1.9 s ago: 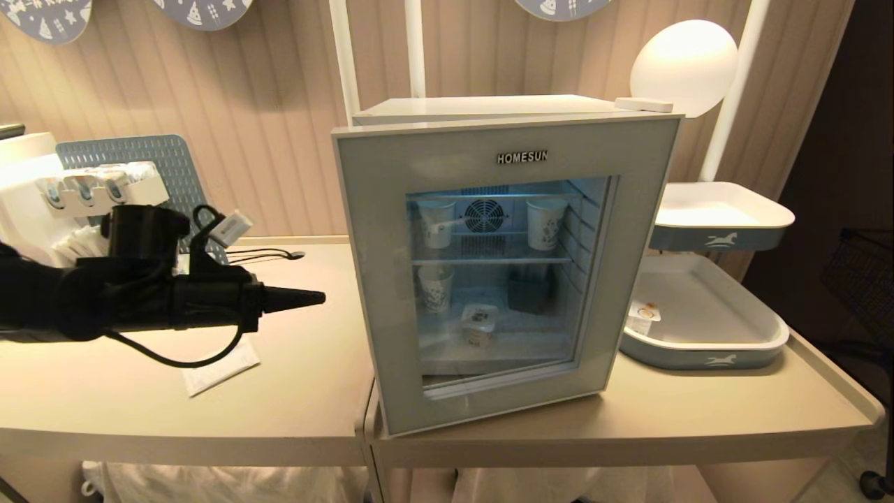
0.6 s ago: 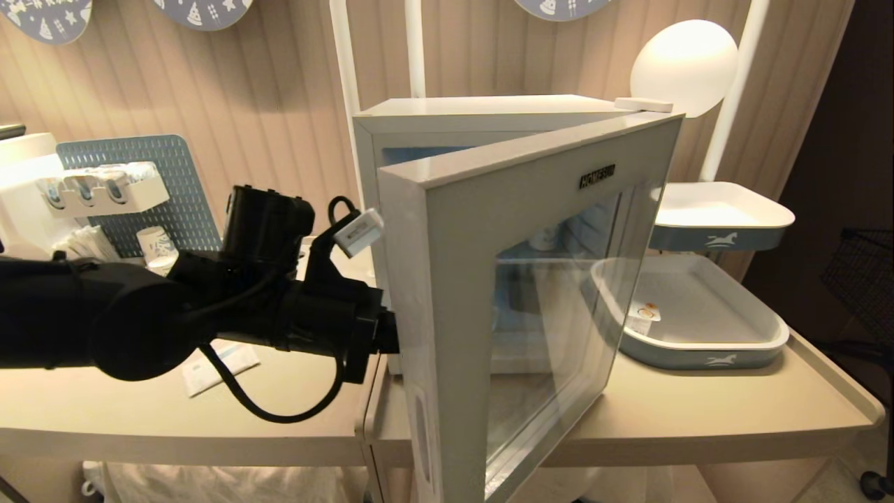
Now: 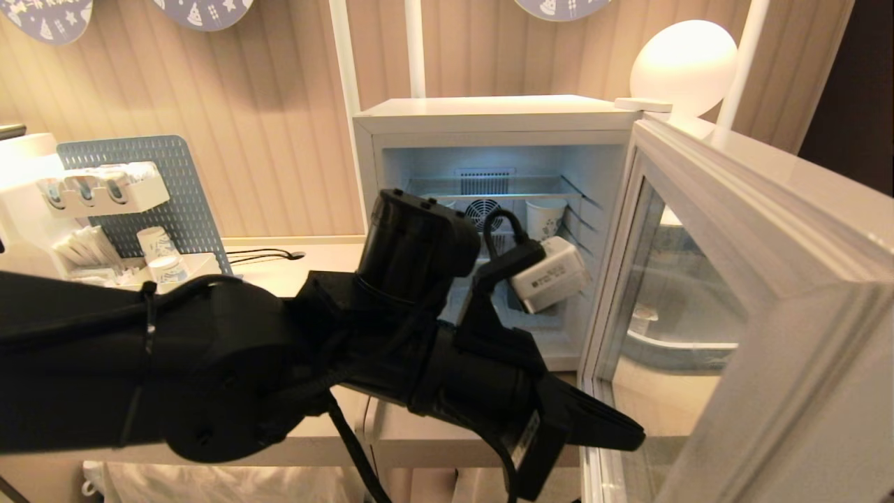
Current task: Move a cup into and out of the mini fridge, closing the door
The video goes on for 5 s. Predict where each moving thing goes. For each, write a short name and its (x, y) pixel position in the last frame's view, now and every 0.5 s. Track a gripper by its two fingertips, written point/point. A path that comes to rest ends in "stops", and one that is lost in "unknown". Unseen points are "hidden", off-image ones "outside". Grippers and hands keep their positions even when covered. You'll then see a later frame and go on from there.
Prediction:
mini fridge glass door: (733, 356) (766, 343) (768, 342) (768, 342) (768, 342) (752, 325) (735, 307) (721, 291) (749, 291) (776, 291) (793, 296)
small sealed yogurt cup: hidden (479, 324) (479, 324) (479, 324) (479, 324) (477, 311) (475, 297) (476, 285) (506, 283) (535, 282) (558, 293)
robot's left gripper: (635, 418)/(637, 422) (478, 336)/(480, 337) (111, 213)/(111, 212) outside outside outside outside stops

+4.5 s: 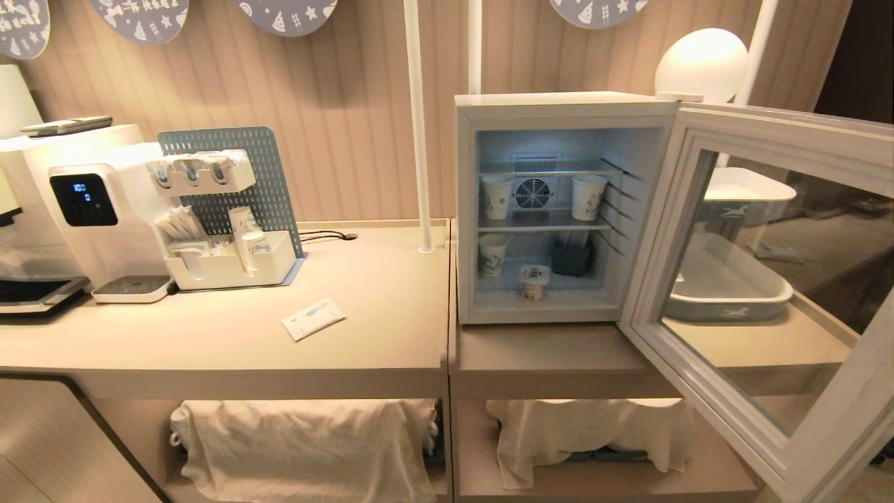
mini fridge glass door: (775, 291) (792, 295) (809, 300) (824, 305) stops
small sealed yogurt cup: (534, 281) (556, 292) (579, 303) (601, 313) stops
robot's right gripper: outside outside outside outside outside (843, 392)/(845, 392) (690, 373)/(708, 370) (614, 331)/(655, 328) (598, 330)/(649, 328) (586, 320)/(639, 321) (577, 312)/(629, 312)

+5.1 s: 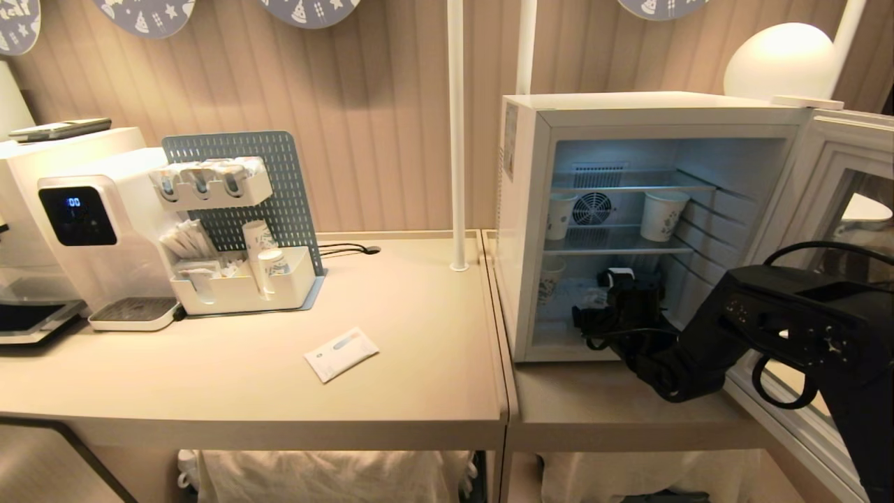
mini fridge glass door: (824, 305) (824, 305) (824, 305) (824, 305) (824, 305) (824, 305) (835, 305) (856, 311) (872, 329) (878, 336) (884, 342)
small sealed yogurt cup: (598, 310) (648, 301) (698, 292) hidden hidden hidden hidden hidden hidden hidden hidden
robot's right gripper: (578, 313)/(626, 312) (600, 318)/(616, 318) (634, 309)/(655, 309) outside outside outside outside stops

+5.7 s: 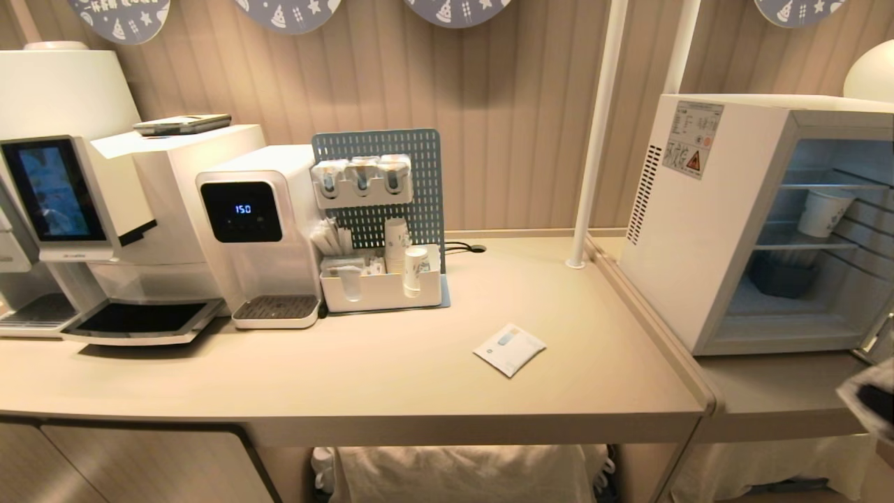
small sealed yogurt cup: (873, 397) (673, 333) (620, 334) (587, 339) stops
robot's right gripper: (855, 395)/(879, 394) (650, 341)/(666, 340) (587, 332)/(602, 327) (581, 348)/(596, 343) (576, 349)/(606, 340) (586, 357)/(630, 344) (664, 337)/(708, 327) outside outside stops

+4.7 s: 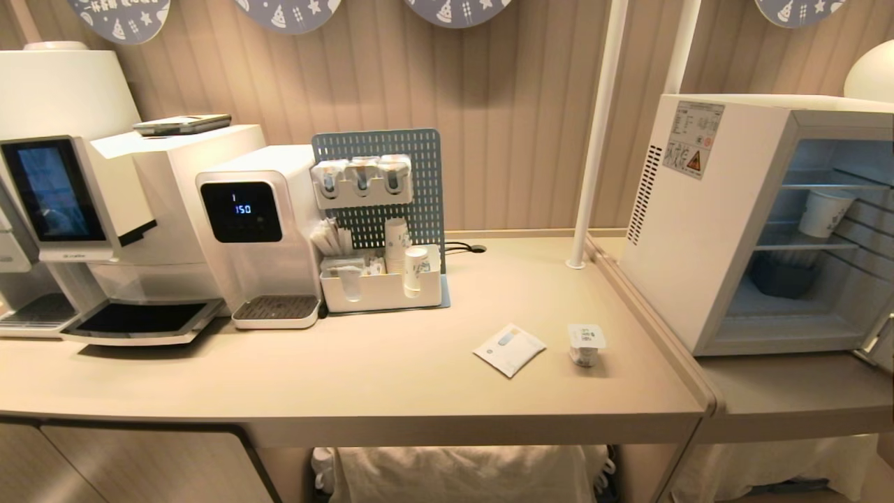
mini fridge glass door: (884, 342) (884, 342) (884, 342) (884, 342) (884, 342) (884, 342) (877, 327) (868, 308) (859, 289) (837, 286) (814, 286)
small sealed yogurt cup: (587, 345) (587, 345) (587, 345) (587, 345) (587, 345) (587, 345) (568, 338) (545, 330) (521, 321) (477, 322) (430, 324)

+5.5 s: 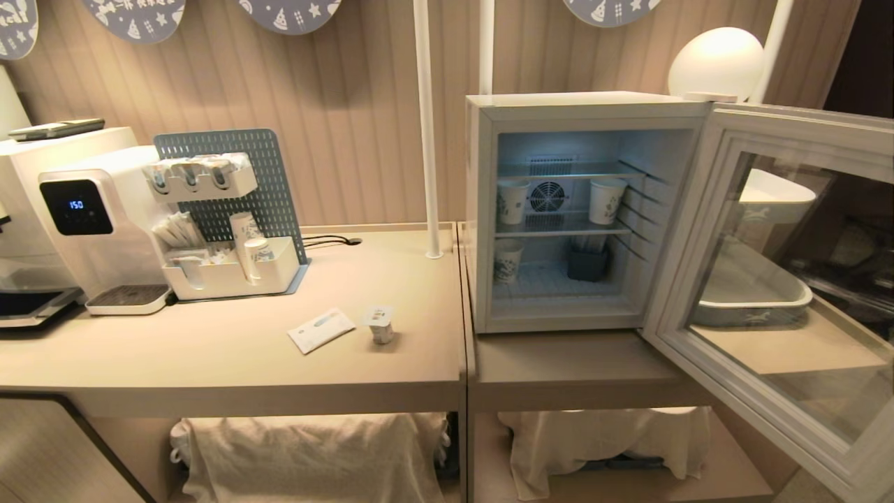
mini fridge glass door: (789, 286) (751, 291) (712, 296) (670, 298) (670, 298) (670, 298) (656, 300) (551, 311) (480, 266) (424, 231) (426, 231)
small sealed yogurt cup: (380, 326) (335, 326) (289, 327) (251, 330) stops
robot's right gripper: outside outside outside outside outside (782, 286)/(783, 286) (682, 311)/(682, 311) (569, 254)/(571, 254) (511, 224)/(512, 224) (487, 226)/(489, 226) (593, 222)/(595, 222)

